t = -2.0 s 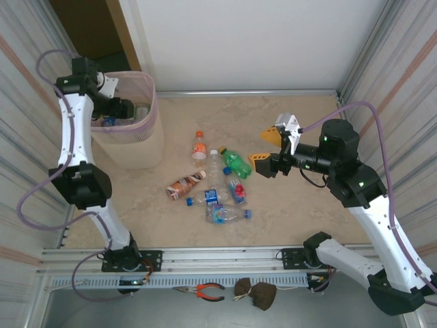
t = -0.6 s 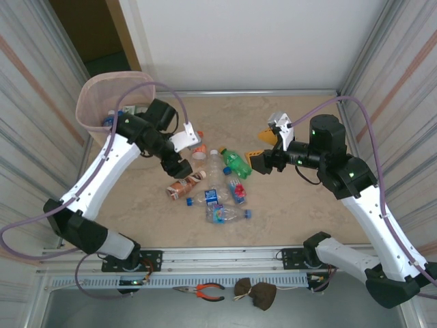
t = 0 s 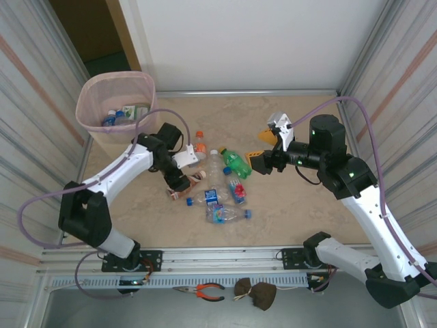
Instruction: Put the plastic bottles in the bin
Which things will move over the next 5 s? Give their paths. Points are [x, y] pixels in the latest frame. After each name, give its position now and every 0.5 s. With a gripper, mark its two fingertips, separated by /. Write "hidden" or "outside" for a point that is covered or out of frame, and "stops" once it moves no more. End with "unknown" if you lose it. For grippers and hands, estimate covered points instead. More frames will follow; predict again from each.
brown coffee bottle: [184, 186] [184, 186] [184, 186] [183, 180] [179, 155] [164, 113] [137, 98] [125, 96] [128, 107] [127, 112] [127, 115]
robot's left gripper: [178, 171]/[186, 186] [179, 180]/[187, 193] [180, 186]/[186, 195] [180, 182]/[186, 191] [175, 161]/[182, 170] [161, 120]/[172, 129] [123, 91]/[137, 93] [124, 105]/[136, 104] [129, 120]/[140, 118] [127, 119]/[143, 117] [120, 108]/[138, 106]

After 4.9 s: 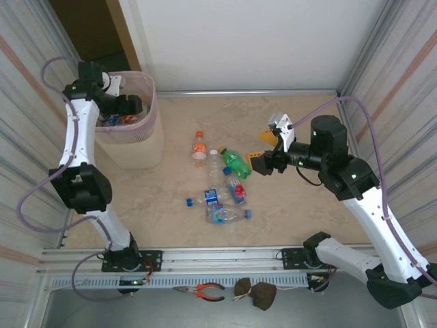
green soda bottle: [236, 163] [236, 163] [236, 163] [235, 162] [234, 161] [234, 161] [238, 141] [242, 122] [245, 110] [243, 114] [240, 119]
robot's left gripper: [121, 110]/[139, 108] [115, 99]/[134, 98] [119, 102]/[138, 102] [130, 110]/[147, 111] [136, 109]/[153, 110] [137, 110]/[154, 111] [144, 108]/[160, 110] [155, 95]/[168, 100] [197, 91]/[205, 107] [240, 101]/[238, 127] [249, 116]/[243, 138]
robot's right gripper: [247, 155]/[259, 137] [242, 151]/[254, 135] [235, 151]/[247, 140] [237, 166]/[249, 156] [239, 175]/[250, 166] [241, 174]/[250, 167] [246, 166]/[255, 161] [245, 141]/[255, 136] [243, 127]/[250, 119] [237, 139]/[240, 128] [237, 145]/[237, 132]

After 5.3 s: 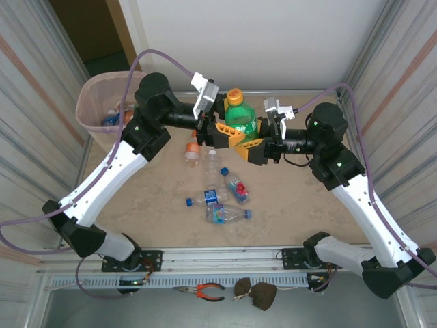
green soda bottle: [240, 120] [238, 117] [187, 87] [120, 81] [103, 97] [102, 111] [104, 116] [104, 117] [104, 117] [104, 118] hidden
robot's left gripper: [249, 117]/[244, 136] [243, 111]/[242, 130] [194, 85]/[206, 99] [106, 79]/[124, 84] [95, 94]/[112, 98] [96, 115]/[111, 117] [102, 123]/[118, 124] [101, 121]/[120, 121] [96, 108]/[117, 108] [110, 93]/[129, 93] [158, 82]/[175, 88]
robot's right gripper: [237, 146]/[237, 132] [238, 146]/[244, 125] [246, 143]/[257, 123] [246, 141]/[257, 122] [245, 142]/[256, 123] [245, 143]/[256, 124] [244, 143]/[255, 124] [244, 143]/[255, 124] [245, 144]/[256, 124] stops

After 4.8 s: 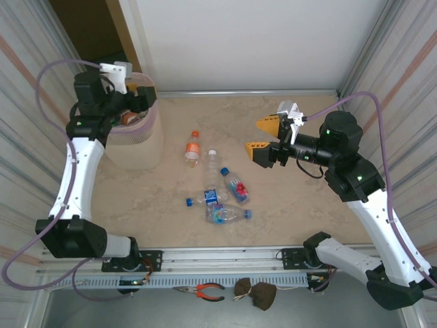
orange-label bottle: [193, 149] [193, 149] [193, 149] [193, 149] [192, 149] [192, 140] [193, 126] [180, 102] [147, 72] [127, 84] [121, 97]
robot's left gripper: [138, 86]/[155, 89] [177, 86]/[195, 92] [194, 118]/[210, 125] [189, 138]/[206, 144] [186, 149]/[201, 153] [186, 149]/[199, 153] [187, 139]/[200, 142] [186, 106]/[201, 107] [141, 75]/[155, 70] [121, 87]/[129, 76] [120, 107]/[124, 94]
robot's right gripper: [247, 144]/[257, 125] [250, 144]/[261, 125] [250, 146]/[261, 127] [250, 147]/[261, 129] [250, 148]/[261, 129] [250, 148]/[261, 129] [250, 148]/[261, 129] [250, 148]/[261, 129] [250, 148]/[261, 129] [250, 148]/[261, 129] [255, 151]/[266, 131]

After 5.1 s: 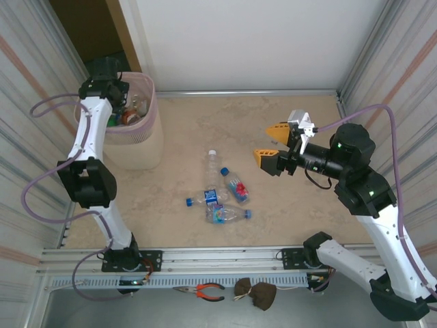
robot's left gripper: [120, 106]/[123, 91] [119, 108]/[122, 86] [112, 96]/[113, 72] [140, 85]/[142, 74] [134, 86]/[136, 76] [135, 88]/[137, 76] [138, 83]/[143, 70] [176, 92]/[189, 88] [194, 129]/[211, 130] [200, 162]/[218, 164] [202, 175]/[221, 178]
robot's right gripper: [255, 150]/[267, 131] [255, 149]/[266, 131] [254, 149]/[266, 131] [254, 149]/[266, 130] [252, 147]/[264, 129] [251, 147]/[262, 129] [248, 146]/[259, 129] stops

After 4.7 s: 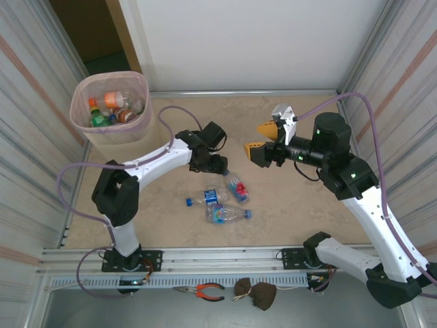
clear bottle with white cap: [212, 171] [212, 171] [212, 171] [211, 171] hidden [187, 98] [156, 101] [116, 104] [102, 108] stops
robot's left gripper: [203, 168]/[222, 170] [203, 177]/[221, 179] [204, 178]/[219, 180] [204, 176]/[218, 177] [206, 148]/[221, 149] [188, 115]/[204, 116] [128, 100]/[145, 98] [95, 106]/[110, 100] [108, 120]/[122, 114] [103, 120]/[122, 111] [99, 105]/[113, 99]

